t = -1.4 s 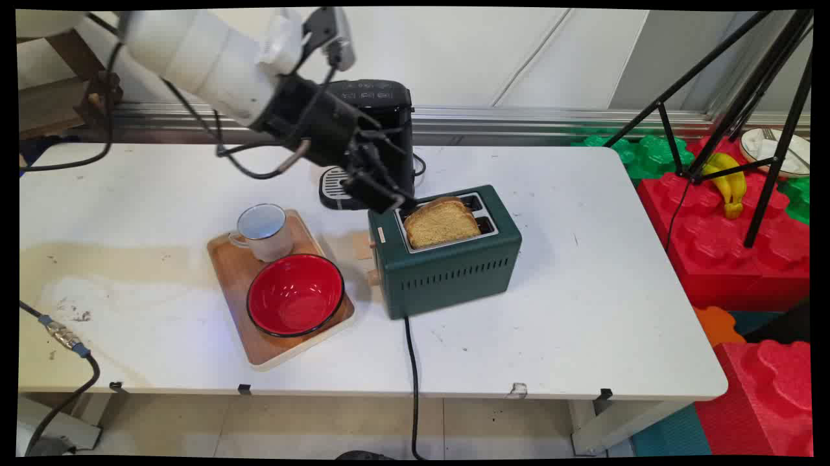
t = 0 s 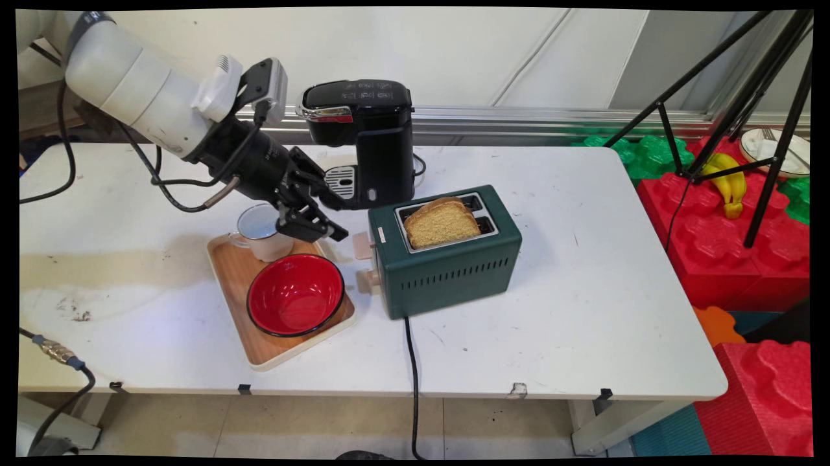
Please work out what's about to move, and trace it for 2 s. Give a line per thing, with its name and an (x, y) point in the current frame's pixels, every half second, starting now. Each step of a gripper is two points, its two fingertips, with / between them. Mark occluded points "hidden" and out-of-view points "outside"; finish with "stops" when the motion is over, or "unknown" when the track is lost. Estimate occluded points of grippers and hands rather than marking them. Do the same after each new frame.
beige toaster lever: (363, 245) (363, 246) (363, 248) (365, 257) (367, 264)
robot gripper: (344, 237)/(345, 206) (352, 238)/(355, 220) (360, 241)/(365, 234) (364, 250)/(368, 243) (367, 256)/(371, 250)

